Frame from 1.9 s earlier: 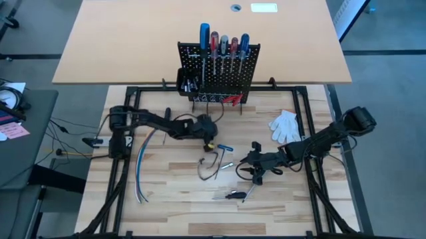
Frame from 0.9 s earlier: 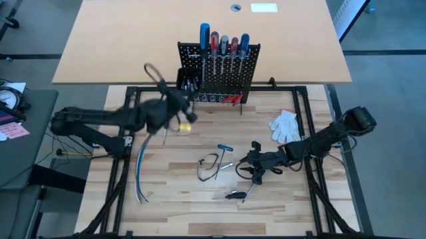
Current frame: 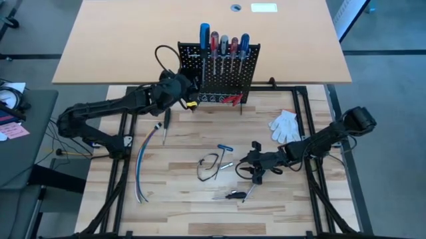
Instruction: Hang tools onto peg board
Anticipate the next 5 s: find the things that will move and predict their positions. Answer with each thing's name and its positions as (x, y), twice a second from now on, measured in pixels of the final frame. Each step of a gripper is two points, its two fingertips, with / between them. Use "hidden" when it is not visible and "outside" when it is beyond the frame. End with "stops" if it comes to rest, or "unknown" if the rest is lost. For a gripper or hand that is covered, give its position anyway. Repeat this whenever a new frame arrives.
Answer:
long silver socket: (227, 166) (227, 166) (227, 166) (227, 166) (225, 172) (222, 177) (221, 178) (221, 179) (221, 179) (221, 177) (210, 148)
robot's left gripper: (190, 80)/(194, 83) (185, 79)/(192, 88) (188, 129)/(193, 138) (201, 159)/(203, 168) (217, 172)/(218, 180) (224, 173)/(224, 181) (224, 176)/(224, 180) (224, 178)/(224, 180) (224, 178)/(225, 183) (224, 179)/(224, 180) (208, 152)/(208, 153)
robot's right gripper: (240, 168)/(240, 161) (240, 168)/(240, 161) (230, 170)/(230, 162) (227, 171)/(226, 165) (228, 173)/(227, 171) (226, 178)/(225, 176) (226, 178)/(225, 176) (226, 178)/(225, 175) (226, 178)/(225, 175) (230, 178)/(228, 172) (243, 166)/(242, 157)

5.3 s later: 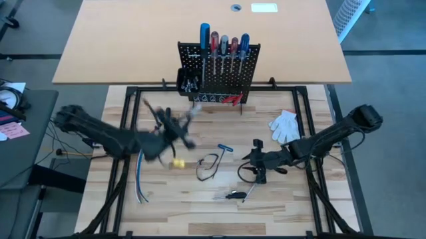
long silver socket: (196, 110) (192, 88) stops
robot's left gripper: (192, 113)/(193, 114) (187, 86)/(188, 87) (186, 80)/(190, 83) (188, 94)/(192, 100) (203, 153)/(206, 160) (213, 161)/(216, 167) stops
robot's right gripper: (242, 168)/(242, 159) (241, 164)/(241, 156) (242, 165)/(242, 157) (241, 179)/(239, 171) (235, 194)/(231, 186) (233, 192)/(230, 183) (240, 183)/(238, 175) (251, 177)/(251, 169) (253, 172)/(254, 165) (265, 166)/(266, 159) (266, 169)/(270, 161)

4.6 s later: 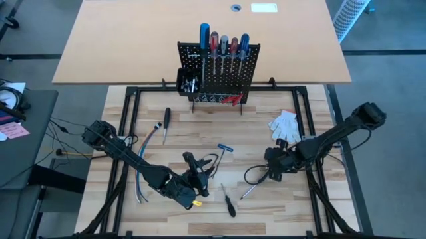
robot's left gripper: (212, 160)/(215, 166) (212, 160)/(215, 166) (212, 160)/(215, 166) (212, 160)/(214, 166) (212, 159)/(214, 166) (220, 169)/(220, 175) (226, 184)/(225, 188) (231, 177)/(229, 183) (231, 175)/(230, 182) (234, 173)/(233, 180) (237, 176)/(237, 180)
robot's right gripper: (266, 164)/(268, 158) (265, 169)/(269, 161) (265, 167)/(269, 161) (265, 163)/(267, 160) (239, 158)/(240, 154) (226, 170)/(225, 166) (230, 177)/(228, 173) stops

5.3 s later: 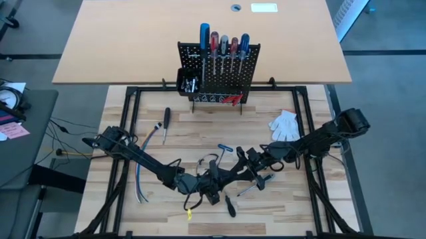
robot's left gripper: (237, 177)/(237, 180) (235, 181)/(235, 183) (230, 187)/(230, 190) (209, 158)/(210, 161) (189, 85)/(191, 88) (190, 79)/(194, 82) (184, 82)/(191, 90) (185, 138)/(188, 146) (198, 164)/(199, 171) (196, 153)/(198, 160) (203, 162)/(203, 169)
robot's right gripper: (230, 177)/(227, 172) (230, 178)/(225, 168) (234, 169)/(229, 157) (244, 172)/(242, 159) (242, 174)/(241, 161) (242, 174)/(241, 161) (243, 174)/(242, 161) (237, 176)/(237, 164) (229, 180)/(227, 169) (216, 177)/(216, 174) (212, 172)/(212, 172)

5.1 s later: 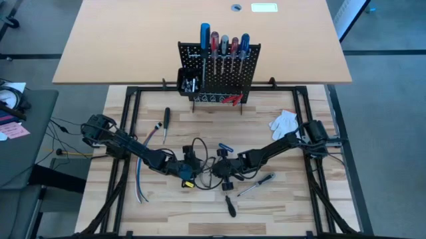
safety glasses: (207, 172) (206, 170) (207, 169) (208, 169) (209, 169) (210, 169) (212, 172) (216, 176) (219, 179) (215, 183) (208, 180)
robot's left gripper: (202, 161)/(203, 169) (192, 158)/(193, 165) (190, 167)/(191, 174) (190, 167)/(192, 174) (189, 166)/(191, 173) (180, 163)/(183, 170) (186, 157)/(190, 164) (209, 175)/(209, 184) (212, 162)/(214, 172) (213, 168)/(213, 171) (207, 168)/(208, 168)
robot's right gripper: (213, 172)/(213, 171) (214, 172)/(213, 169) (216, 160)/(214, 150) (213, 164)/(209, 155) (212, 160)/(212, 158) (212, 153)/(212, 151) (213, 165)/(211, 162) (220, 176)/(217, 173) (215, 169)/(212, 165) (214, 169)/(212, 165) (218, 157)/(215, 149)

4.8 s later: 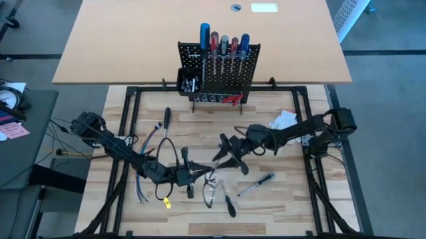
safety glasses: (211, 188) (203, 169) (206, 173) (208, 177) (208, 177) (211, 173) (221, 163) (228, 156) (228, 155) (226, 155) (212, 146)
robot's left gripper: (211, 170)/(211, 171) (198, 150)/(198, 151) (201, 157)/(201, 158) (205, 169)/(204, 169) (204, 170)/(204, 170) (200, 165)/(199, 168) (200, 165)/(200, 168) (215, 158)/(216, 166) (217, 156)/(218, 162) (216, 159)/(216, 160) (213, 158)/(213, 159)
robot's right gripper: (216, 166)/(212, 160) (226, 159)/(223, 151) (226, 170)/(223, 160) (214, 184)/(205, 169) (212, 187)/(203, 176) (216, 185)/(210, 177) (223, 164)/(221, 154) (226, 162)/(225, 151) (225, 161)/(224, 150) (226, 162)/(224, 149) (241, 154)/(240, 140)

